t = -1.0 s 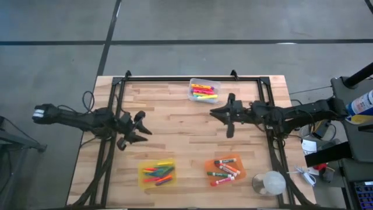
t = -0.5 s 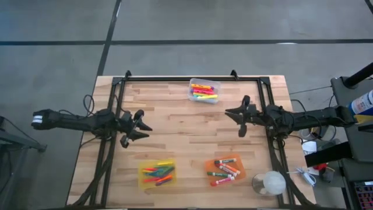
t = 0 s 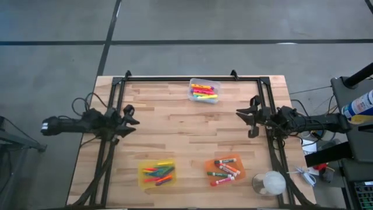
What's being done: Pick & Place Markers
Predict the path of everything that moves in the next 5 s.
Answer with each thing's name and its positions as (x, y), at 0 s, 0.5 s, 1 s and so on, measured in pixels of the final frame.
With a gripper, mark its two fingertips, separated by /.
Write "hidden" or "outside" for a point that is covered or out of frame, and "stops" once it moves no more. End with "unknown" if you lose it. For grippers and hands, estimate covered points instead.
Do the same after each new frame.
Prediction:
robot's right gripper: (235, 112)/(235, 110) (236, 119)/(236, 117) (234, 123)/(234, 121) stops

